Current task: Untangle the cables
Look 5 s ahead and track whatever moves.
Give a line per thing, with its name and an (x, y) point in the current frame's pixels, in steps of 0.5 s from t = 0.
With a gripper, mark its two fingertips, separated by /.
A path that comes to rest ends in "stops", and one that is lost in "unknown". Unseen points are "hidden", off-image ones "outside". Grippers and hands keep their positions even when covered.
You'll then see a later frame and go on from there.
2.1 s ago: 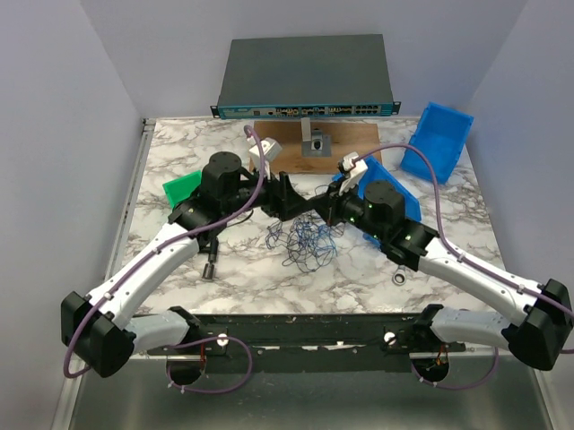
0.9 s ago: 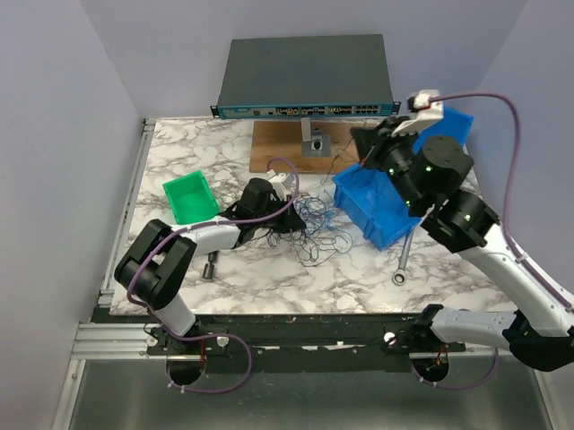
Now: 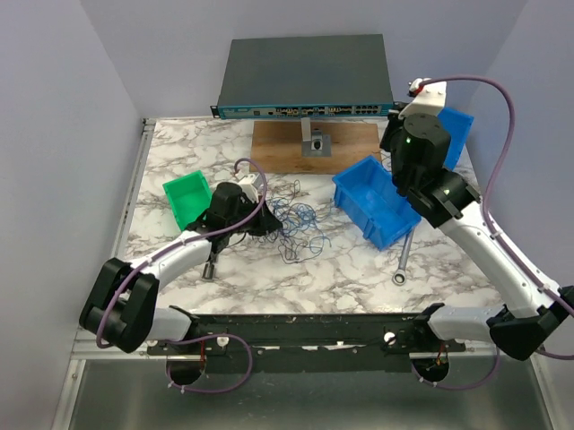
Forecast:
tangle of blue and dark cables: (296, 227) (294, 228) (294, 229) (294, 229) (294, 229) (294, 229) (294, 229) (296, 230) (298, 233) (295, 238) (292, 242)
thin black cable: (387, 163) (377, 178) (401, 154) (410, 145) (423, 145) (427, 150) stops
thin black cable: (295, 222) (294, 225) (295, 226) (295, 226) (295, 226) (295, 226) (295, 226) (297, 228) (298, 232) (296, 238) (294, 241)
robot's left gripper: (282, 224)/(282, 224) (281, 225)/(281, 225) (282, 230)/(282, 230) (283, 228)/(283, 228) (283, 229)/(283, 229) (283, 228)/(283, 228) (283, 228)/(283, 228) (284, 230)/(284, 230) (287, 234)/(287, 234) (284, 238)/(284, 238) (275, 240)/(280, 243)
robot's right gripper: (395, 118)/(396, 118) (378, 143)/(378, 143) (415, 121)/(415, 121) (438, 93)/(438, 93) (451, 94)/(451, 95) (434, 118)/(435, 118) (425, 115)/(442, 129) (379, 153)/(397, 163) (324, 194)/(339, 192) (301, 232)/(314, 225) (293, 242)/(306, 235)

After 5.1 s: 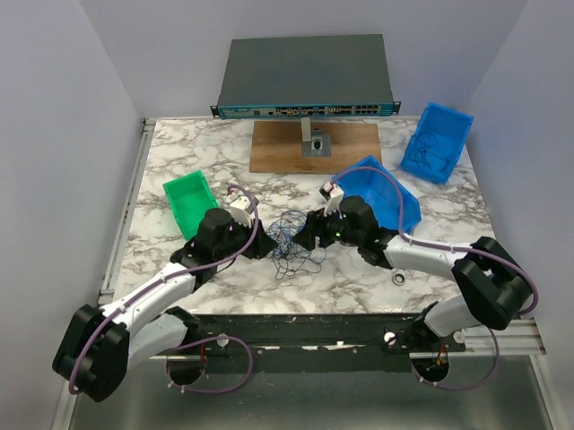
tangle of blue and dark cables: (291, 243) (293, 243) (295, 242) (297, 242) (301, 243) (298, 244) (297, 244) (297, 243) (297, 242) (297, 241) (282, 237)
thin black cable: (293, 242) (295, 242) (296, 241) (298, 241) (300, 240) (297, 241) (296, 241) (296, 241) (295, 241) (294, 241) (281, 236)
robot's left gripper: (270, 240)/(277, 243) (267, 242)/(276, 245) (267, 241)/(277, 245) (270, 243)/(280, 248) (281, 238)/(291, 243) (292, 231)/(302, 236) (298, 228)/(307, 231) (295, 216)/(306, 220) (291, 223)/(303, 228) (285, 234)/(285, 234) (265, 224)/(265, 224)
robot's right gripper: (293, 239)/(307, 232) (287, 245)/(300, 238) (287, 237)/(287, 237) (306, 233)/(306, 233) (317, 243)/(329, 240) (311, 242)/(323, 240) (311, 244)/(311, 244) (318, 239)/(318, 238) (324, 223)/(324, 223) (339, 202)/(340, 202) (351, 176)/(366, 175)

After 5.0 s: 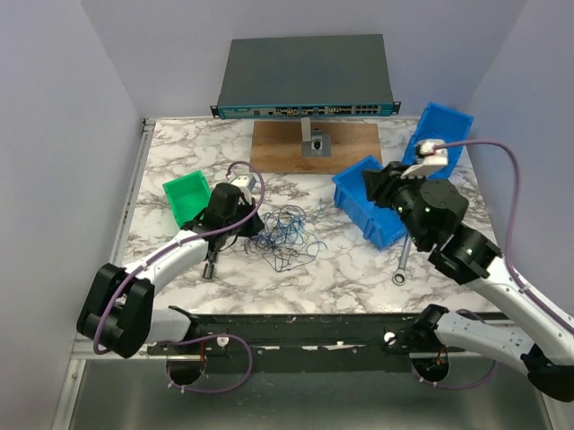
tangle of blue and dark cables: (282, 236) (282, 237) (282, 238) (282, 238) (288, 236) (294, 234) (297, 233) (297, 244) stops
thin black cable: (281, 236) (281, 236) (282, 236) (283, 236) (289, 227) (296, 217) (300, 212) (304, 233) (304, 236) (307, 233) (308, 223)
robot's left gripper: (263, 225)/(263, 225) (272, 227)/(272, 227) (272, 229)/(272, 229) (273, 229)/(273, 229) (277, 226)/(277, 226) (266, 226)/(281, 232) (259, 221)/(281, 231) (257, 217)/(278, 230) (247, 214)/(271, 226) (259, 211)/(281, 223) (283, 211)/(303, 224)
robot's right gripper: (361, 171)/(372, 171) (289, 216)/(313, 215) (282, 215)/(303, 221) (288, 218)/(288, 218) (294, 205)/(295, 205) (295, 184)/(295, 183) (295, 187)/(296, 187) (295, 213)/(295, 212) (306, 220)/(306, 219) (307, 211)/(308, 211) (301, 201)/(301, 201)

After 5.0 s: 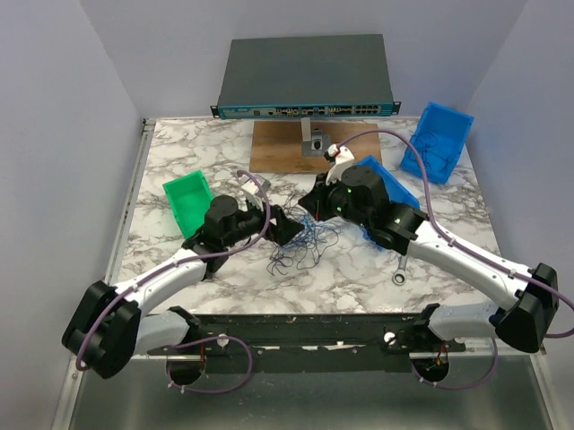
tangle of blue and dark cables: (298, 241) (300, 239) (286, 237) (277, 238) stops
thin black cable: (308, 223) (309, 185) (329, 158) (322, 165) (311, 172) (307, 165) (308, 160) (312, 173) (314, 182) (311, 185) (298, 192)
robot's left gripper: (283, 211)/(303, 224) (291, 227)/(307, 230) (280, 225)/(282, 225) (252, 221)/(272, 221) (257, 218)/(273, 221) (263, 212)/(286, 214) (264, 239)/(289, 243) (256, 233)/(282, 240) (262, 211)/(287, 220) (276, 190)/(297, 200) (281, 180)/(281, 180)
robot's right gripper: (301, 201)/(301, 200) (321, 144)/(321, 144) (381, 111)/(382, 111) (394, 123)/(394, 123) (351, 146)/(351, 146) (336, 146)/(337, 146) (340, 105)/(341, 105) (348, 135)/(348, 135) (349, 149)/(349, 149) (338, 158)/(339, 158) (324, 173)/(346, 167)

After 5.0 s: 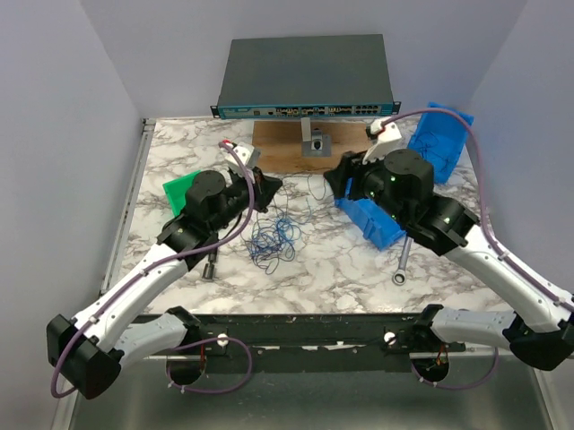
thin black cable: (298, 192) (282, 183) (266, 175) (265, 184) (287, 195) (295, 194) (309, 204) (329, 209) (369, 185) (409, 162) (424, 157)
robot's left gripper: (281, 180)/(281, 180) (262, 146)/(262, 146) (250, 118)/(250, 118) (245, 154)/(245, 154) (275, 169)/(275, 169) (288, 174)/(288, 174) (285, 170)/(289, 172) (249, 185)/(276, 193) (224, 211)/(252, 217) (219, 211)/(249, 222) (215, 211)/(246, 220)
robot's right gripper: (325, 172)/(345, 167) (304, 228)/(329, 219) (280, 236)/(299, 226) (314, 205)/(340, 199) (286, 215)/(306, 195) (279, 219)/(291, 206) (284, 208)/(285, 208) (330, 201)/(330, 201) (402, 160)/(403, 160) (431, 124)/(432, 124) (436, 112)/(437, 112)

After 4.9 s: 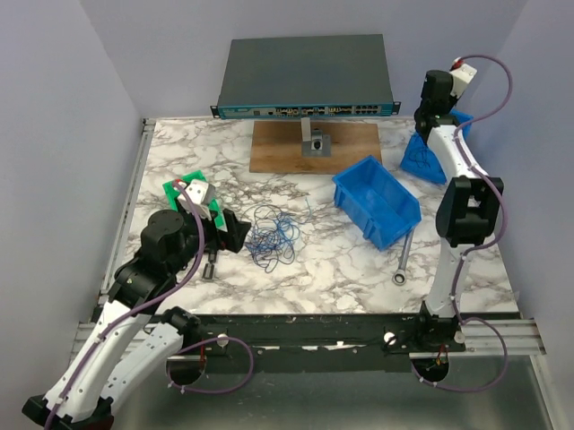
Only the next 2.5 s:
thin black cable: (423, 157) (425, 158) (428, 158) (432, 155) (436, 154) (431, 154)
large blue bin: (377, 202) (377, 202) (376, 203) (373, 214) (365, 234) (362, 245)
network switch on wooden stand: (308, 99) (308, 99) (307, 99) (303, 105) (295, 115) (292, 122)
robot's left gripper: (218, 212)/(249, 222) (209, 210)/(242, 216) (208, 210)/(240, 216) (225, 222)/(254, 225) (239, 236)/(265, 236) (240, 231)/(266, 231)
robot's right gripper: (437, 106)/(438, 107) (439, 148)/(441, 149) (436, 113)/(453, 129) (389, 120)/(410, 134) (342, 169)/(367, 174) (326, 179)/(351, 181)

